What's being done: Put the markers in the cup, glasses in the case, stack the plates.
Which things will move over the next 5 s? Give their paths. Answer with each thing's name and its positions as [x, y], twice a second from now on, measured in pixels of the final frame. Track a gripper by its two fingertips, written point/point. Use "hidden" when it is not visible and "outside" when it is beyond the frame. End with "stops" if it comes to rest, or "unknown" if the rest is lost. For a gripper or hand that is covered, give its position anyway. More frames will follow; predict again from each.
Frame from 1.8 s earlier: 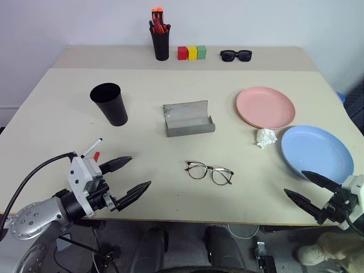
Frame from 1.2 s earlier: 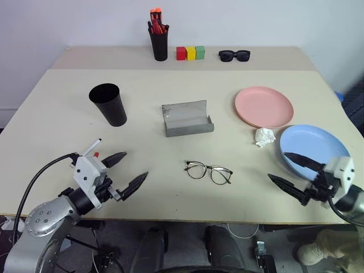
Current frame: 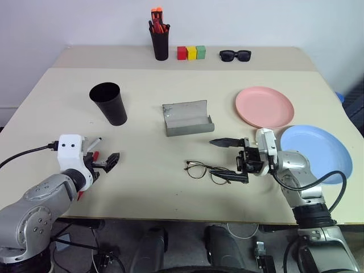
red and black marker: [89, 176] [89, 176] [89, 176] [94, 175] [126, 175] [126, 175] [126, 175] [126, 175] [126, 175] [131, 170] [158, 78]
blue plate: [316, 154] [316, 154] [316, 154] [316, 154] [316, 154] [316, 154] [316, 154] [314, 153] [312, 151] stops
left gripper: [115, 155]/[119, 154] [110, 160]/[115, 159] [101, 163]/[105, 162] [96, 164]/[100, 164] [140, 136]/[148, 140] [125, 142]/[134, 147] [107, 156]/[117, 181] [112, 164]/[116, 182] [119, 169]/[122, 179] [131, 169]/[133, 171] [156, 80]/[158, 82]
right gripper: [209, 142]/[209, 171] [204, 142]/[205, 172] [200, 143]/[202, 173] [201, 142]/[203, 171] [206, 133]/[204, 162] [205, 129]/[201, 155] [205, 129]/[200, 156] [206, 129]/[201, 156] [208, 130]/[201, 157] [209, 130]/[202, 157] [206, 119]/[199, 143]

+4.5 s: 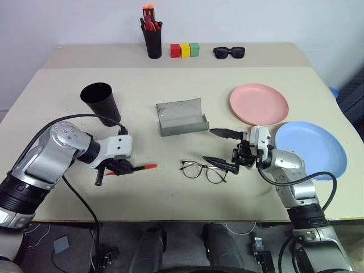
red and black marker: [131, 170] [158, 78] [84, 43] [88, 62] [103, 87] [109, 99] [110, 104] stops
white marker with black cap: hidden hidden hidden hidden hidden [80, 152] [79, 153] [77, 154] [76, 155] [79, 151] [84, 109]
left gripper: [131, 169]/[133, 171] [156, 80]/[158, 82] [85, 48]/[88, 48] [88, 67]/[92, 67] [86, 91]/[96, 91] [68, 122]/[76, 122] [68, 142]/[75, 143] [76, 146]/[84, 148] [81, 150]/[88, 152] [82, 145]/[84, 147] [86, 105]/[88, 106]
right gripper: [209, 130]/[202, 157] [206, 119]/[199, 143] [200, 101]/[192, 125] [200, 99]/[192, 123] [198, 101]/[191, 126] [194, 111]/[189, 136] [192, 120]/[189, 146] [192, 134]/[193, 162] [192, 142]/[194, 171] [192, 138]/[193, 166] [195, 119]/[191, 144]

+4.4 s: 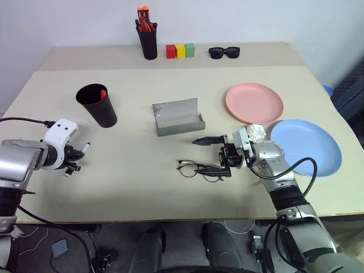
red and black marker: [107, 105] [109, 104] [110, 104] [110, 104] [109, 104] [108, 105] [110, 104] [113, 103] [117, 102] stops
white marker with black cap: [77, 159] [83, 118] [89, 76] [86, 60] hidden hidden hidden hidden hidden hidden hidden
gray glasses case: [181, 118] [181, 118] [181, 118] [181, 118] [181, 118] [181, 118] [182, 116] [183, 114] [184, 111] [185, 122] [182, 131]
left gripper: [81, 153]/[84, 155] [85, 113]/[88, 114] [89, 73]/[92, 74] [97, 66]/[101, 69] [127, 85]/[134, 95] [157, 104]/[167, 121] [165, 120]/[171, 134] [170, 124]/[174, 132] [175, 128]/[177, 131] [171, 134]/[173, 137] [168, 144]/[170, 146]
right gripper: [191, 142]/[194, 171] [194, 123]/[191, 149] [198, 103]/[188, 127] [203, 98]/[190, 120] [213, 107]/[200, 128] [224, 117]/[210, 137] [240, 129]/[226, 149] [256, 139]/[241, 161] [272, 150]/[257, 173] [272, 149]/[256, 172] [270, 154]/[255, 178]

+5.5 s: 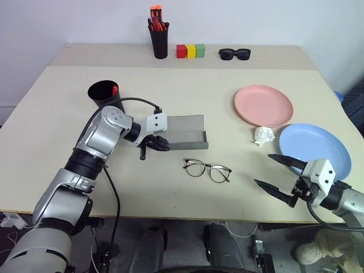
thin-framed eyeglasses: [207, 171] [207, 171] [207, 171] [207, 171] [207, 171] [207, 171] [205, 175] [206, 146] [191, 121] [180, 126] [180, 133]
left gripper: [168, 143]/[170, 150] [173, 124]/[175, 142] [155, 147]/[156, 169] [148, 166]/[150, 191] [146, 172]/[149, 196] [146, 173]/[149, 198] [146, 173]/[149, 197] [148, 171]/[151, 195] [142, 159]/[150, 178] [137, 151]/[150, 167] [138, 135]/[148, 146]
right gripper: [267, 155]/[254, 180] [265, 151]/[251, 176] [240, 147]/[236, 173] [219, 151]/[219, 175] [209, 156]/[213, 180] [204, 161]/[210, 184] [201, 170]/[203, 178] [204, 143]/[204, 147] [190, 119]/[190, 123] [178, 125]/[178, 129] [192, 129]/[189, 139]

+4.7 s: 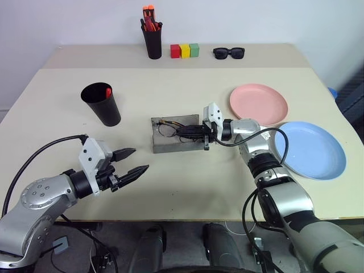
gray glasses case: [177, 134] [180, 134] [181, 134] [181, 134] [182, 134] [183, 134] [183, 134] [183, 136] [185, 140] [187, 146] [188, 156]
thin-framed eyeglasses: [179, 131] [180, 135] [180, 139] [180, 139] [181, 139] [182, 139] [182, 139] [183, 141] [185, 146] [187, 150] hidden
blue plate: [310, 150] [313, 152] [316, 154] stops
left gripper: [136, 150]/[150, 165] [139, 125]/[147, 133] [143, 102]/[147, 104] [158, 93]/[160, 95] [172, 105]/[174, 107] [183, 117]/[184, 120] [181, 120]/[183, 122] [177, 113]/[179, 116] [178, 117]/[180, 119] [179, 124]/[181, 127] [180, 139]/[182, 141]
right gripper: [176, 130]/[176, 134] [203, 128]/[198, 143] [232, 130]/[222, 154] [257, 148]/[241, 169] [257, 147]/[239, 168] [257, 151]/[240, 172] [263, 157]/[246, 178] [267, 159]/[250, 180] [265, 157]/[248, 177] [264, 155]/[247, 176] [269, 154]/[251, 173]

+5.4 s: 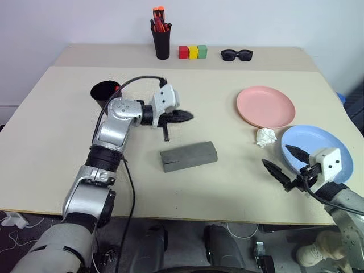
blue plate: [316, 154] [316, 154] [314, 152] [320, 143] [282, 104] [265, 104] stops
crumpled white tissue: [265, 136] [265, 136] [265, 136] [265, 136] [265, 136] [265, 136] [265, 136] [255, 136] stops
left gripper: [192, 115]/[193, 118] [208, 122]/[209, 147] [201, 140]/[200, 169] [200, 143]/[199, 172] [197, 138]/[202, 165] [193, 136]/[200, 162] [193, 138]/[200, 165] [192, 137]/[199, 163] stops
right gripper: [285, 146]/[262, 159] [294, 158]/[270, 168] [289, 156]/[280, 158] [295, 140]/[289, 142] [259, 109]/[255, 112] [266, 96]/[244, 110] [282, 130]/[259, 139] [257, 133]/[250, 136] [260, 106]/[256, 109] [263, 103]/[255, 108] [278, 125]/[256, 135]

